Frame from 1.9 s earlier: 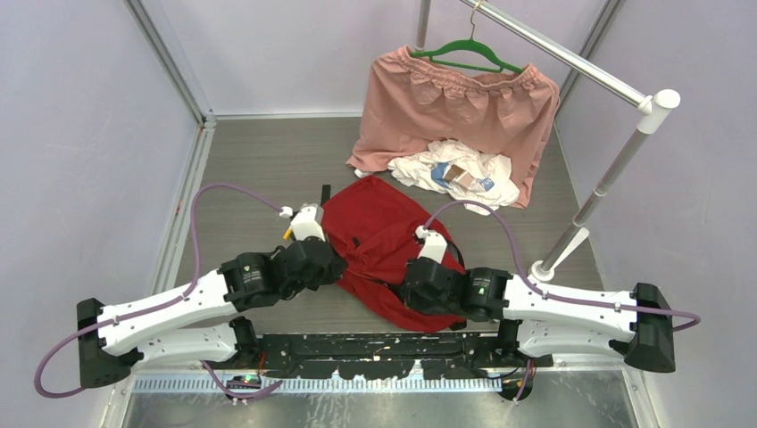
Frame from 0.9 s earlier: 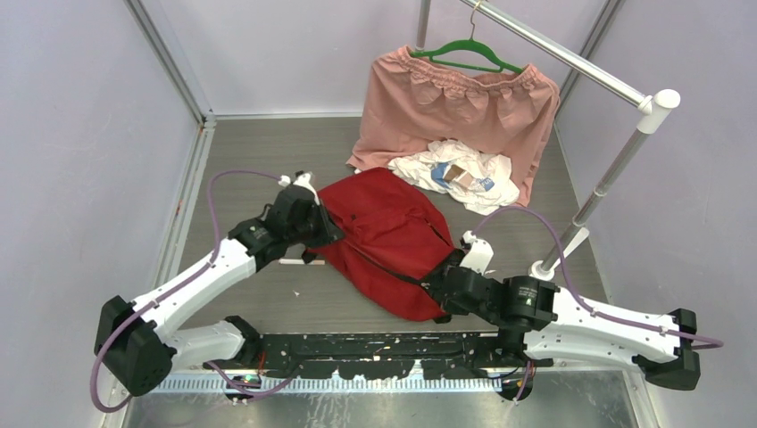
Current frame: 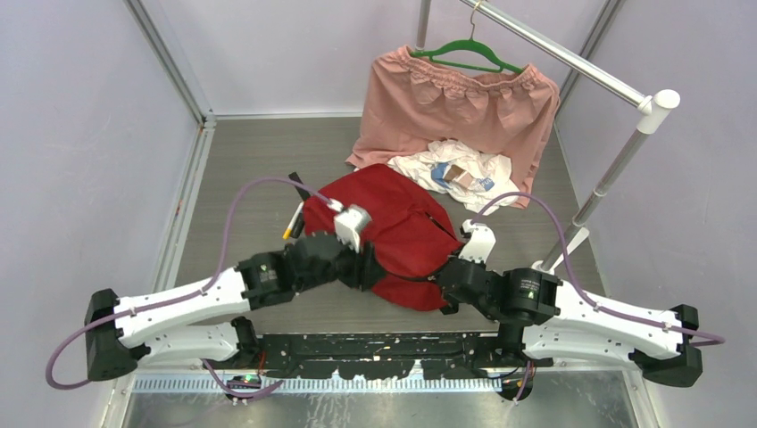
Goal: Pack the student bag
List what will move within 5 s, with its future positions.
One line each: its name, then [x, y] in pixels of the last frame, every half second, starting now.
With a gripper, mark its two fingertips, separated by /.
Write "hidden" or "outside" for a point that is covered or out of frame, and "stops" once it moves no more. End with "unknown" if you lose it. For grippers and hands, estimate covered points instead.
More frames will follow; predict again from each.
red backpack: [383, 236] [384, 234] [385, 233] [387, 233] [377, 238] [377, 238] [376, 239] [376, 239] [373, 243] [366, 249] [359, 249]
robot's left gripper: [373, 262]/[386, 270] [393, 274]/[399, 293] [414, 269]/[419, 292] [417, 276]/[417, 277] [364, 272]/[365, 274] [382, 262]/[394, 284] [418, 280]/[427, 306] [430, 287]/[431, 292] [412, 285]/[412, 286] [363, 282]/[364, 283] [341, 278]/[342, 279]
robot's right gripper: [440, 279]/[440, 279] [444, 280]/[444, 280] [444, 280]/[444, 280] [452, 277]/[452, 277] [457, 277]/[457, 277] [450, 274]/[451, 274] [445, 272]/[445, 272] [447, 274]/[447, 274] [449, 274]/[450, 274] [438, 271]/[439, 271] [429, 270]/[429, 270]

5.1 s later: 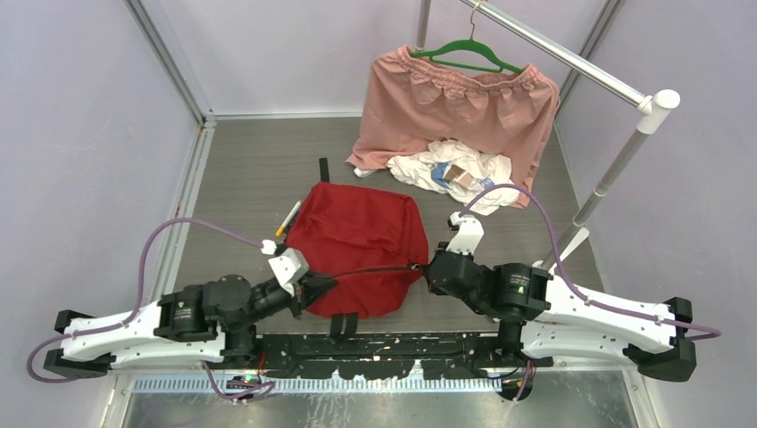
red backpack: [357, 249] [354, 251] [343, 258] [353, 265] [358, 270] stops
robot's left gripper: [335, 276]/[335, 277] [326, 277]/[327, 278] [313, 283]/[313, 284] [315, 280]/[319, 286] [323, 271]/[337, 291] [373, 291]/[387, 312] [411, 300]/[429, 326] [427, 301]/[428, 301] [415, 314]/[415, 314] [411, 318]/[412, 319] [337, 266]/[363, 277]
robot's right gripper: [427, 269]/[427, 269] [422, 270]/[422, 270] [411, 273]/[411, 273] [418, 272]/[418, 272] [439, 278]/[441, 278] [442, 277]/[442, 277] [442, 279]/[442, 279] [444, 278]/[444, 278] [438, 264]/[438, 264] [429, 261]/[429, 261] [428, 229]/[454, 232]

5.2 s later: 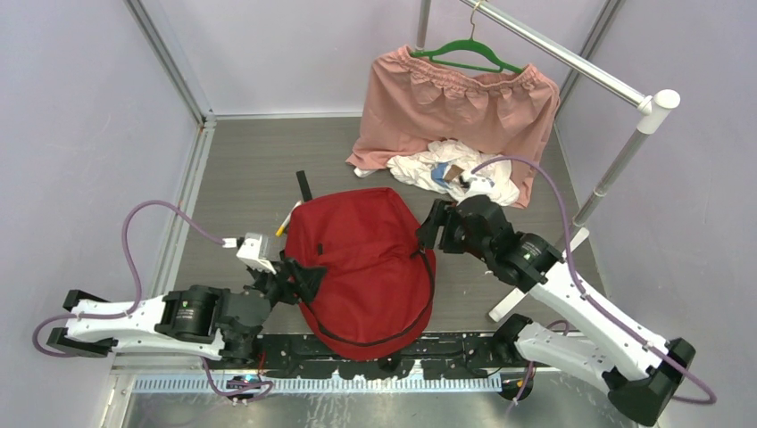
red backpack: [361, 272] [362, 273] [367, 273] [376, 272] [390, 271] [416, 272] stops
robot's left gripper: [301, 262]/[327, 267] [311, 259]/[343, 269] [309, 246]/[344, 250] [306, 240]/[335, 239] [364, 258]/[390, 264] [376, 239]/[402, 248] [359, 248]/[386, 253] [345, 260]/[373, 262] [325, 259]/[355, 265] [297, 275]/[324, 270] [313, 286]/[335, 267]
robot's right gripper: [416, 233]/[440, 235] [398, 289]/[423, 285] [414, 269]/[440, 267] [381, 322]/[405, 311] [429, 288]/[457, 287] [425, 249]/[454, 249] [391, 236]/[417, 235] [401, 265]/[426, 267] [409, 267]/[436, 269] stops

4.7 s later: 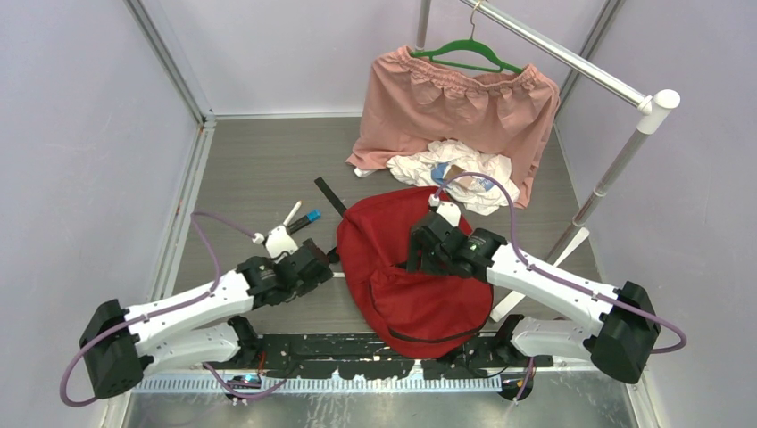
white pen with peach cap: [325, 274] hidden hidden hidden [331, 281] [327, 262] [354, 244] [368, 238] [407, 240] [444, 243] [465, 243]
robot's left gripper: [301, 285]/[327, 269] [317, 289]/[336, 271] [317, 286]/[321, 281] [311, 284]/[327, 264] [318, 277]/[322, 272] [310, 261]/[312, 259] [352, 228]/[354, 228] [367, 223]/[369, 223] [361, 223]/[382, 221] [397, 235]/[416, 242] [406, 258]/[425, 276]
robot's right gripper: [410, 265]/[438, 266] [412, 266]/[439, 267] [412, 264]/[440, 266] [414, 257]/[442, 258] [416, 259]/[444, 260] [414, 241]/[445, 242] [365, 248]/[386, 245] [355, 249]/[371, 246] [386, 241]/[389, 241] [439, 250]/[443, 252] [456, 246]/[459, 248]

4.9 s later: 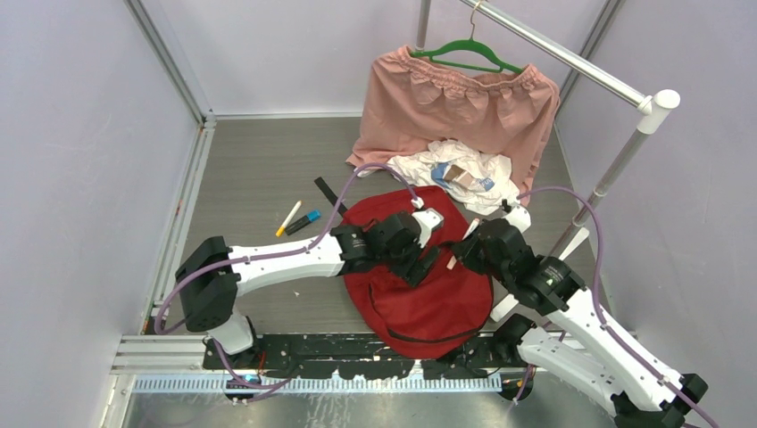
white pen with peach cap: [464, 244] [475, 241] [460, 248] [438, 260] [425, 253] [413, 244] [409, 248] hidden hidden [403, 261] [403, 261]
robot's left gripper: [407, 259]/[426, 277] [409, 246]/[428, 264] [410, 239]/[410, 240] [414, 233]/[414, 234] [417, 235]/[418, 235] [411, 234]/[412, 235] [414, 230]/[414, 231] [415, 236]/[418, 239] [326, 211]/[350, 211] [297, 216]/[319, 211] [301, 218]/[322, 217]
robot's right gripper: [455, 247]/[459, 249] [466, 241]/[469, 244] [449, 253]/[453, 255] [428, 262]/[431, 264] [415, 261]/[418, 263] [403, 237]/[406, 239] [406, 232]/[422, 247] [437, 237]/[448, 247] [477, 237]/[494, 250] [474, 240]/[492, 253] [480, 246]/[497, 259]

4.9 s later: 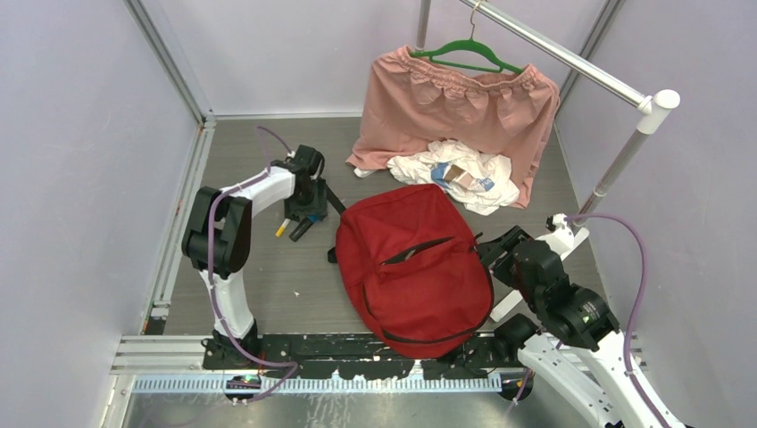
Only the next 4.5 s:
black highlighter with blue cap: [304, 226] [306, 227] [313, 233] [334, 229] [358, 223] [371, 222] [374, 226] [376, 231] [380, 233] [384, 234]
robot's left gripper: [300, 221]/[321, 219] [306, 217]/[325, 216] [312, 228]/[316, 227] [342, 202]/[348, 201] [365, 203]/[371, 203] [380, 210]/[386, 210] [382, 215]/[388, 215] [374, 216]/[381, 216] [378, 218]/[384, 218] [381, 217]/[387, 217]
robot's right gripper: [480, 245]/[497, 258] [477, 245]/[495, 258] [474, 246]/[492, 259] [450, 245]/[468, 255] [439, 246]/[459, 253] [400, 249]/[424, 251] [383, 233]/[405, 236] [381, 226]/[401, 230] [368, 233]/[386, 236] [372, 232]/[376, 233]

